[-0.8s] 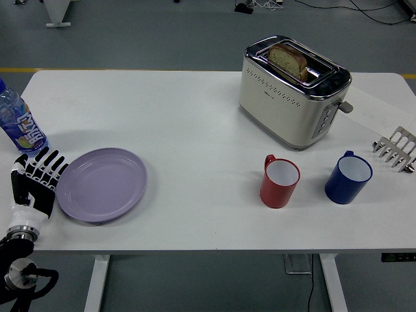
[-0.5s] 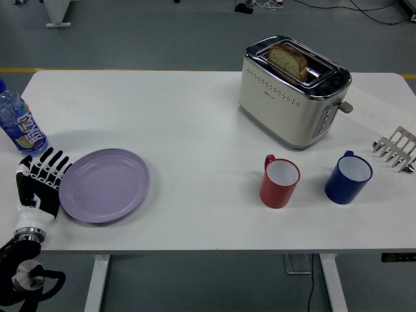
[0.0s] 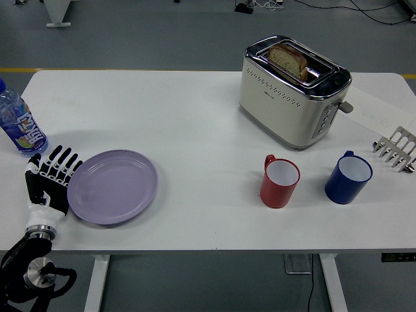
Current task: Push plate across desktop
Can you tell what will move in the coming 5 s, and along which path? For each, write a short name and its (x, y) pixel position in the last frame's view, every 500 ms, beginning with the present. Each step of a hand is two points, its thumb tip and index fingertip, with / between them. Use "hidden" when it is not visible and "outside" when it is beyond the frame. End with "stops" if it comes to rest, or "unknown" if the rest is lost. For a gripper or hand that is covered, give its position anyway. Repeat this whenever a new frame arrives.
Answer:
purple plate: (112, 187) (118, 187) (126, 186) (135, 188) (146, 192) (156, 196) (166, 199) (177, 202) (186, 204) (192, 206) (194, 207)
black and white robot hand: (38, 155)/(60, 147) (44, 155)/(65, 146) (51, 154)/(73, 145) (62, 153)/(83, 144) (74, 154)/(96, 147) (86, 156)/(107, 148) (98, 156)/(120, 149) (111, 155)/(132, 149) (120, 155)/(142, 149) (127, 155)/(149, 150) (114, 148)/(136, 142)

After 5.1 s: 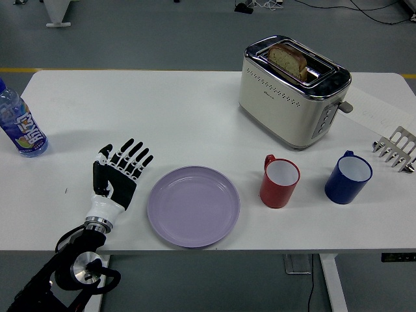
black and white robot hand: (110, 146)/(133, 140) (64, 138)/(88, 131) (18, 134)/(42, 126) (7, 134)/(25, 128) (0, 135)/(18, 130) (0, 136)/(21, 132) (0, 136)/(19, 132) (0, 137)/(21, 133) (0, 139)/(19, 136) (0, 140)/(17, 137) (0, 140)/(15, 136)

